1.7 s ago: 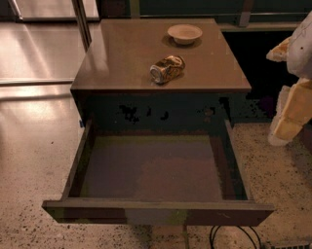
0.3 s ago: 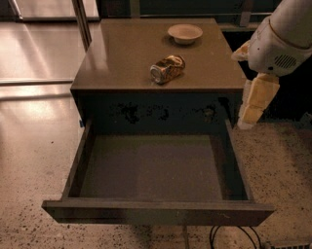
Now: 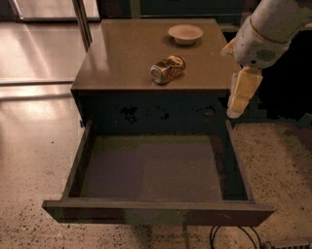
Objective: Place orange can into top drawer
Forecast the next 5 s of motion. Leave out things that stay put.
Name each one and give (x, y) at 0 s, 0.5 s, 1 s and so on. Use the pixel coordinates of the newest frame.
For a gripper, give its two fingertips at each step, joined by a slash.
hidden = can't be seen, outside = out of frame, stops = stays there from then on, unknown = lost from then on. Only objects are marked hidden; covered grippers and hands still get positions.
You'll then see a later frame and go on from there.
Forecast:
robot gripper: (233, 116)/(222, 53) (224, 104)/(214, 47) (218, 98)/(207, 44) (210, 92)/(198, 41) (198, 81)/(187, 37) (195, 79)/(183, 38) (191, 78)/(179, 38) (187, 79)/(173, 40) (183, 82)/(169, 46) (180, 82)/(167, 52) (177, 78)/(168, 56)

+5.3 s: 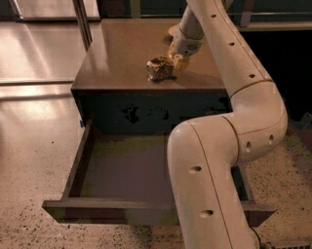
orange can: (165, 69) (162, 67) (160, 65) (157, 66) (157, 66) (163, 73) (168, 81) (165, 86) (162, 90) (162, 105) (166, 124)
robot gripper: (175, 76)/(168, 58) (173, 74)/(166, 56) (171, 72)/(164, 54) (169, 73)/(160, 54) (170, 74)/(160, 54) (175, 83)/(166, 62) (180, 92)/(171, 71) (177, 96)/(167, 74) (174, 100)/(164, 77) (175, 116)/(164, 93) (178, 133)/(169, 111)

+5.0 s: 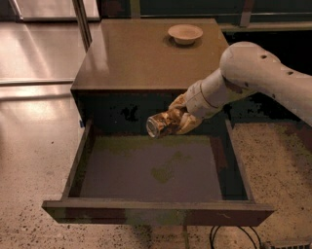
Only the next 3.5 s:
orange can: (166, 124) (166, 133) (165, 136) (166, 150) (166, 158) (166, 162) stops
robot gripper: (178, 133)/(169, 111) (178, 143)/(170, 121) (176, 146)/(168, 123) (177, 160)/(170, 138) (177, 168)/(172, 146) (177, 171)/(173, 150) stops

